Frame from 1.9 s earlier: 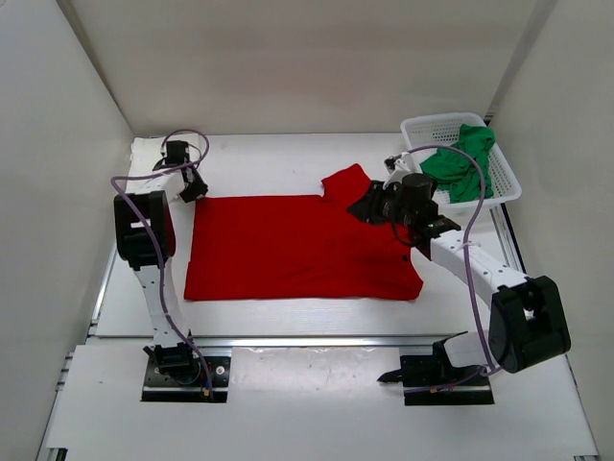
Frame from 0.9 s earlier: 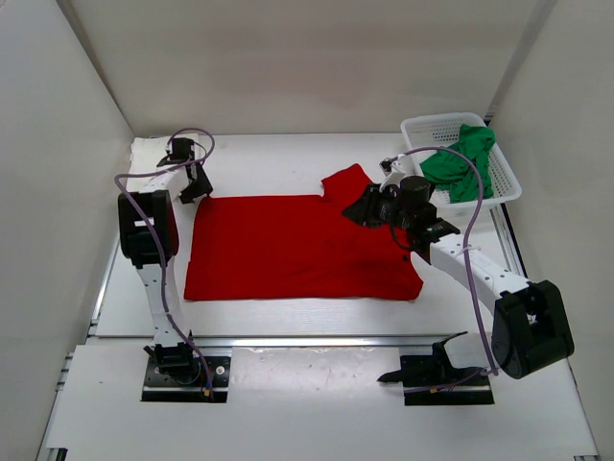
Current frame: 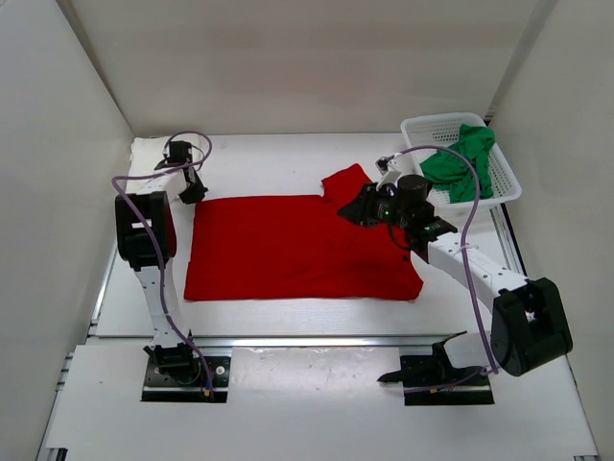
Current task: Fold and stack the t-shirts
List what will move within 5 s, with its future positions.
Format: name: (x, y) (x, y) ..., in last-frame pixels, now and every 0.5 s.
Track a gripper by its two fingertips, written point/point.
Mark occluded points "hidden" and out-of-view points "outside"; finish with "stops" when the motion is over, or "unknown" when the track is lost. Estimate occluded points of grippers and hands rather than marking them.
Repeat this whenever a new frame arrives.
red t-shirt: (306, 244) (306, 244) (306, 244) (306, 244) (306, 244) (303, 248) (302, 256) (303, 261) stops
robot's left gripper: (197, 200)/(198, 199) (202, 202)/(202, 202) (205, 202)/(205, 202) (206, 201)/(206, 201) (200, 201)/(200, 201) (202, 205)/(202, 205) (182, 205)/(182, 205) (190, 233)/(190, 233) (177, 246)/(179, 242) (240, 248)/(244, 245) (261, 262)/(265, 261)
robot's right gripper: (338, 211)/(341, 210) (356, 182)/(359, 183) (353, 161)/(363, 161) (359, 166)/(359, 166) (371, 162)/(371, 162) (395, 204)/(395, 204) (399, 230)/(399, 230) (399, 247)/(399, 247) (378, 245)/(380, 245) (345, 234)/(356, 233) (349, 235)/(350, 235)

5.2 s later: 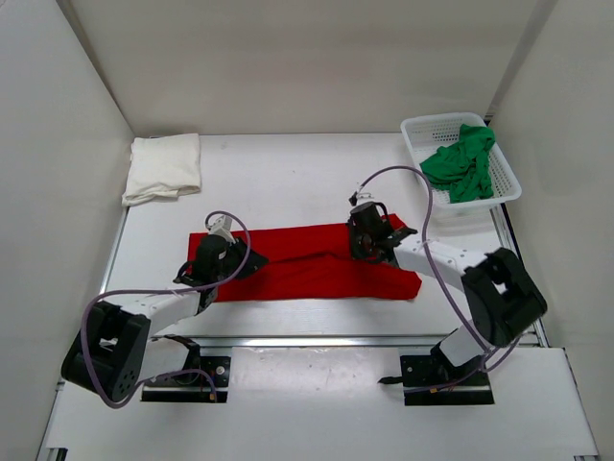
robot's left gripper: (265, 260)/(268, 259) (270, 260)/(273, 258) (276, 269)/(279, 268) (278, 269)/(281, 268) (277, 266)/(280, 265) (272, 253)/(276, 251) (281, 253)/(285, 250) (257, 257)/(259, 254) (257, 252)/(260, 249) (299, 270)/(303, 269) (331, 284)/(337, 283)
robot's right gripper: (351, 248)/(351, 248) (354, 254)/(360, 254) (345, 250)/(354, 250) (345, 250)/(345, 250) (341, 266)/(341, 266) (350, 259)/(351, 259) (390, 222)/(398, 225) (396, 226)/(396, 226) (399, 219)/(406, 222) (371, 253)/(371, 253) (370, 284)/(370, 284)

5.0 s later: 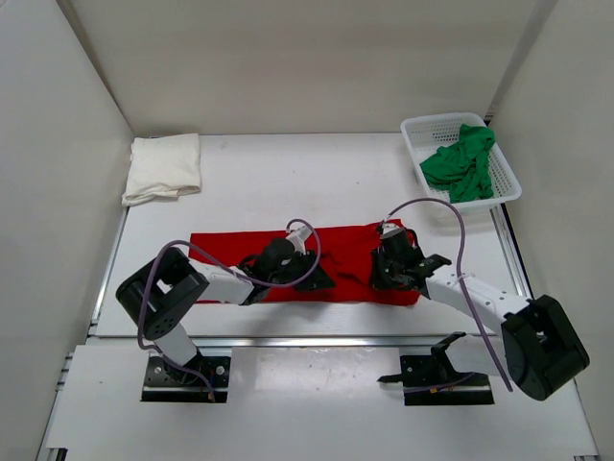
red t-shirt: (304, 265) (304, 265) (304, 265) (304, 265) (304, 265) (304, 266) (304, 266) (303, 267) (302, 268) (290, 239) (285, 221)
robot's left gripper: (330, 284)/(336, 283) (335, 272)/(345, 268) (338, 270)/(346, 267) (334, 269)/(343, 266) (342, 271)/(342, 270) (333, 278)/(335, 276) (319, 271)/(325, 268) (267, 251)/(271, 247) (270, 239)/(275, 234) (276, 261)/(284, 258) (257, 280)/(268, 276)
robot's right gripper: (369, 282)/(369, 282) (376, 273)/(376, 273) (376, 273)/(376, 273) (374, 273)/(374, 273) (375, 276)/(375, 276) (379, 276)/(379, 276) (376, 257)/(376, 257) (383, 238)/(383, 238) (364, 233)/(364, 233) (329, 190)/(329, 190) (324, 154)/(329, 154)

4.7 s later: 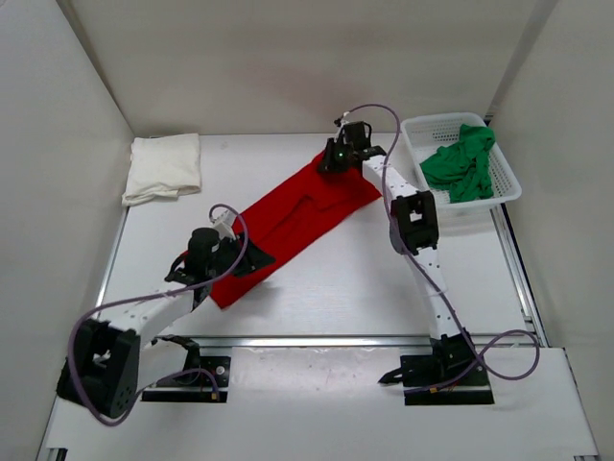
red t-shirt: (284, 223) (285, 220) (299, 226) (313, 232) (320, 235) (319, 232) (314, 220) (314, 220) (313, 222) (312, 236) (313, 232)
robot's left gripper: (266, 262)/(275, 259) (267, 286)/(278, 283) (272, 279)/(283, 277) (265, 274)/(275, 271) (267, 279)/(277, 278) (261, 283)/(271, 281) (255, 291)/(267, 288) (268, 291)/(276, 290) (273, 299)/(275, 299) (270, 312)/(271, 312) (271, 275)/(271, 275)
robot's right gripper: (317, 168)/(317, 168) (335, 161)/(335, 161) (311, 250)/(319, 251) (309, 247)/(309, 247) (360, 210)/(372, 215) (356, 180)/(365, 184) (334, 160)/(352, 161) (351, 229)/(357, 228) (340, 301)/(347, 302) (342, 314)/(342, 314) (353, 275)/(353, 275)

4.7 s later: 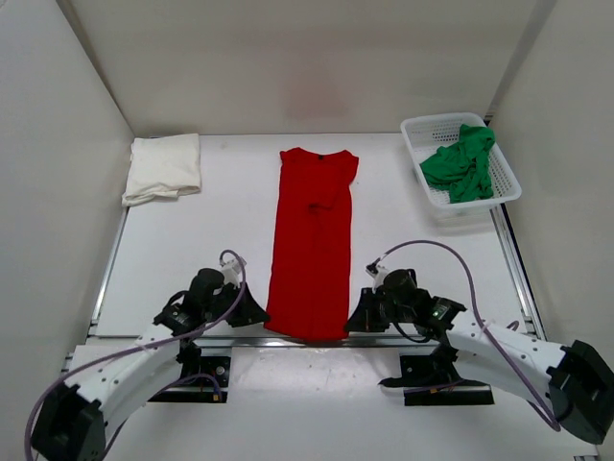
red t-shirt: (312, 243) (313, 226) (314, 210) (315, 205) (314, 207) (313, 209) (311, 213) (310, 214) (310, 214) (311, 218) (314, 242)
robot's left gripper: (268, 316)/(269, 316) (278, 235)/(278, 235) (277, 207)/(278, 207) (278, 201)/(283, 198) (290, 260)/(294, 258) (290, 265)/(294, 264) (283, 266)/(288, 264) (265, 275)/(273, 272) (269, 273)/(276, 270) (274, 273)/(274, 273) (263, 300)/(263, 300)
robot's right gripper: (345, 327)/(345, 327) (353, 231)/(353, 231) (352, 206)/(352, 206) (357, 199)/(360, 199) (311, 228)/(311, 228) (308, 222)/(308, 222) (326, 192)/(326, 192) (348, 264)/(348, 264) (343, 266)/(353, 267) (343, 269)/(343, 269) (346, 314)/(346, 314)

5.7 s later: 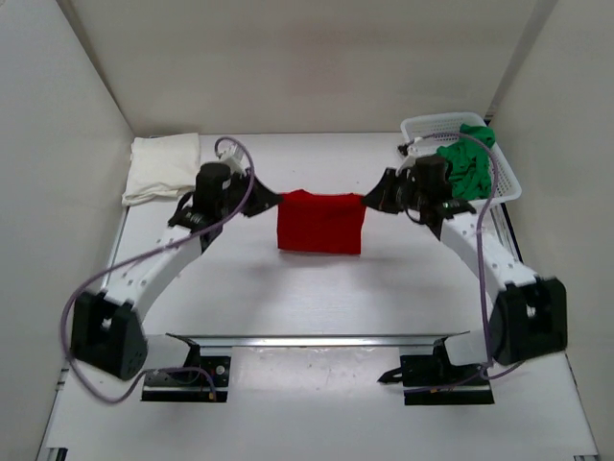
red t-shirt: (320, 223) (325, 208) (326, 209) (325, 216) (324, 218) (325, 219) (331, 214) (299, 197) (186, 169) (178, 167) (178, 167)
robot's left gripper: (280, 198)/(280, 198) (280, 188)/(283, 186) (302, 196)/(306, 194) (297, 249)/(300, 247) (283, 239)/(284, 238) (277, 236)/(291, 227) (301, 222)/(305, 220) (296, 159)/(296, 158) (150, 186)/(156, 162) (192, 182)/(208, 161) (259, 212)/(290, 210)
robot's right gripper: (361, 202)/(361, 202) (353, 171)/(354, 172) (347, 192)/(347, 192) (351, 226)/(351, 226) (346, 184)/(346, 184) (347, 190)/(351, 191) (338, 176)/(352, 178) (354, 218)/(366, 222) (340, 229)/(352, 231) (343, 244)/(343, 244) (351, 235)/(351, 235)

